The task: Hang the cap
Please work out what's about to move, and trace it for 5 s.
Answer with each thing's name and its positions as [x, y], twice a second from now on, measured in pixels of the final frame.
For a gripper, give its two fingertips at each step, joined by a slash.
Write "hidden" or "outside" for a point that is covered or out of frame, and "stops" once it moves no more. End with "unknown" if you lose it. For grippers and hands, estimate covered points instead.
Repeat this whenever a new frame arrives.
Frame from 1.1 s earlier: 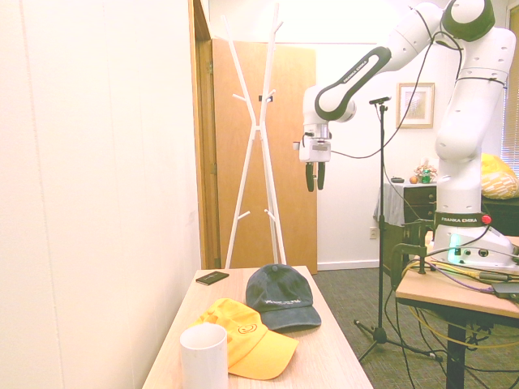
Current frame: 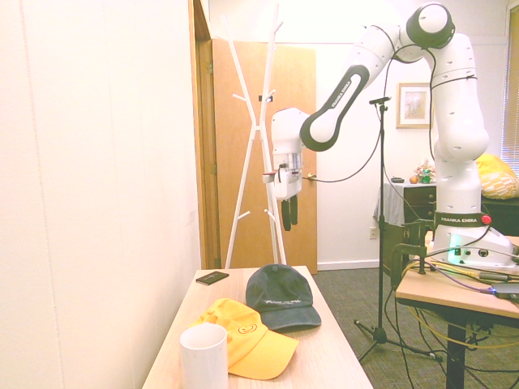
dark baseball cap: [281, 297] [281, 297] [281, 297] [281, 297] [280, 297] [278, 295] [269, 257] [263, 195] [262, 132] [261, 86] [260, 104]
robot gripper: [288, 231]/[294, 224] [283, 261]/[286, 251] [282, 276]/[283, 266] [281, 277]/[281, 270] [279, 274]/[279, 271] [276, 270]/[277, 269] [270, 229]/[271, 228] [266, 169]/[267, 168] [265, 112]/[265, 113] [263, 71]/[264, 72] [261, 88]/[262, 89]

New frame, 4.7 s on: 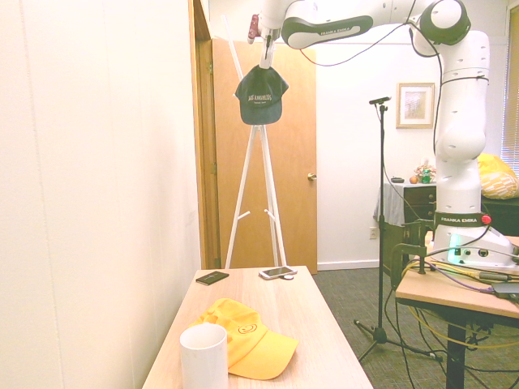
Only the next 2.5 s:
dark baseball cap: [261, 95] [259, 109] [262, 113] [265, 119] [268, 125] [267, 126]
robot gripper: [263, 79]/[264, 81] [260, 93]/[261, 95] [260, 93]/[262, 97] [260, 93]/[262, 100] [257, 88]/[261, 91] [252, 82]/[259, 76]

